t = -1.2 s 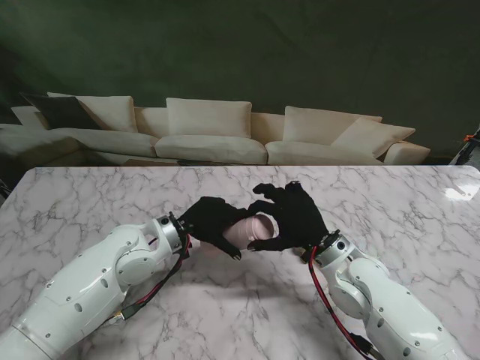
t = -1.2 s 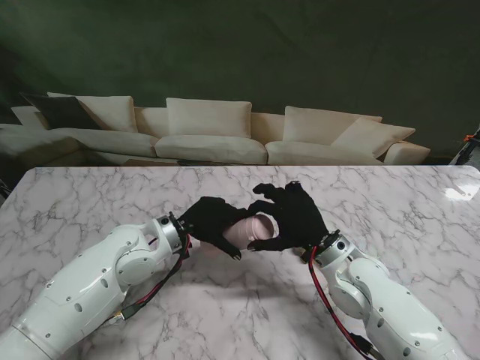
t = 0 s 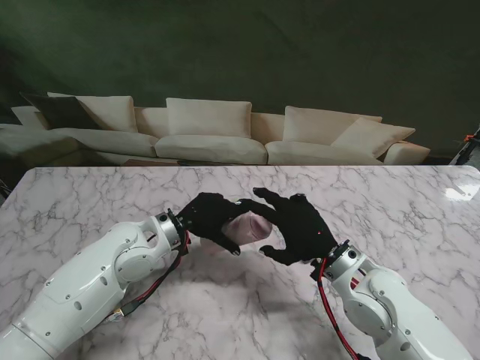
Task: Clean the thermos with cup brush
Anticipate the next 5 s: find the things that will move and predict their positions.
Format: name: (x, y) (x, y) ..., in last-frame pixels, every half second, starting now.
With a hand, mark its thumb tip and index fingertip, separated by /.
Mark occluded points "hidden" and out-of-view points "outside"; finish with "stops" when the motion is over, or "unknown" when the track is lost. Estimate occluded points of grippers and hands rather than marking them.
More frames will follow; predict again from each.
pink thermos: (236, 232) (237, 221) (238, 210) (239, 212) (237, 215) (234, 215) (230, 214) (229, 213) (228, 213) (226, 213) (224, 213)
left black-gloved robot hand: (238, 254)/(247, 208) (241, 240)/(242, 197) (245, 226)/(237, 186) (246, 227)/(236, 190) (245, 229)/(233, 193) (241, 229)/(227, 194) (235, 228)/(220, 195) (232, 226)/(218, 196) (230, 225)/(218, 196) (225, 226)/(214, 196) (211, 228)/(204, 196)
right black-gloved robot hand: (260, 250)/(238, 202) (267, 249)/(256, 193) (279, 247)/(275, 190) (284, 250)/(282, 194) (285, 250)/(285, 196) (286, 249)/(285, 196) (286, 248)/(286, 196) (286, 247)/(286, 196) (286, 246)/(286, 196) stops

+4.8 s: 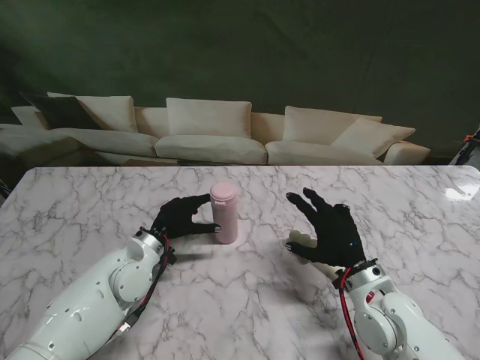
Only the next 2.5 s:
left black-gloved robot hand: (220, 229)/(210, 197) (197, 227)/(194, 193) (173, 199)/(175, 175) (173, 181)/(177, 157) (174, 192)/(175, 176) (172, 193)/(172, 180)
right black-gloved robot hand: (287, 245)/(287, 195) (288, 241)/(290, 192) (286, 224)/(290, 183) (274, 197)/(275, 165) (274, 210)/(275, 184) (272, 215)/(274, 191)

